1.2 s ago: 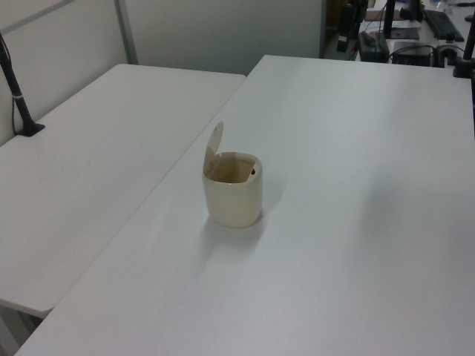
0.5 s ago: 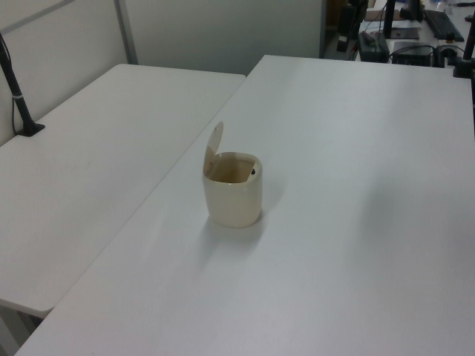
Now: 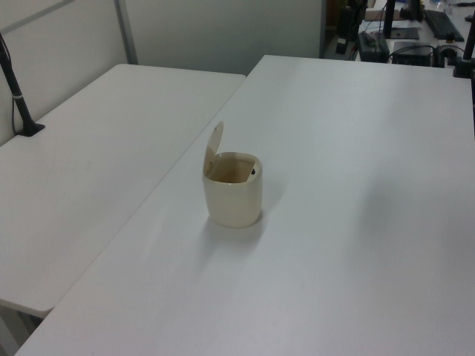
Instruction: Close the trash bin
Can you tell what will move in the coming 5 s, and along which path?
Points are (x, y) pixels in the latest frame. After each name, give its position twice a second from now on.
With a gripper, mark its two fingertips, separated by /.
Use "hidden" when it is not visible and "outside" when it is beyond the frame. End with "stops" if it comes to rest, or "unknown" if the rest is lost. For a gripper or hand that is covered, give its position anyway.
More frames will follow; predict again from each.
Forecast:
cream trash bin lid: (213, 148) (213, 148) (213, 148) (213, 148) (213, 148) (213, 148) (214, 148) (216, 147) (223, 152) (227, 157) (231, 164)
gripper: (351, 42)/(341, 54) (315, 56)/(303, 67) (258, 79)/(251, 79) (230, 104)/(230, 104) (216, 109)/(216, 109) (209, 124)/(208, 124) (207, 128)/(207, 128) (212, 134)/(212, 134) (223, 142)/(223, 142) (233, 142)/(233, 142) (242, 159)/(242, 159)

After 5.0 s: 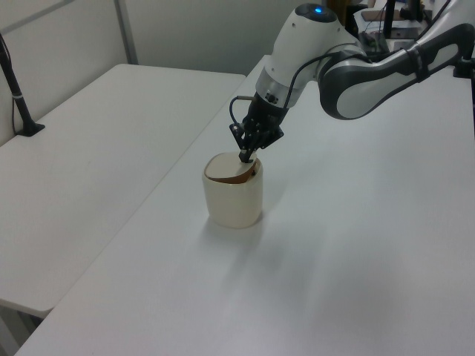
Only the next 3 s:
gripper: (243, 160)/(242, 160) (248, 168)/(248, 168) (249, 164)/(249, 164) (287, 102)/(287, 102) (356, 47)/(355, 48) (365, 42)/(362, 45) (359, 36)/(350, 47)

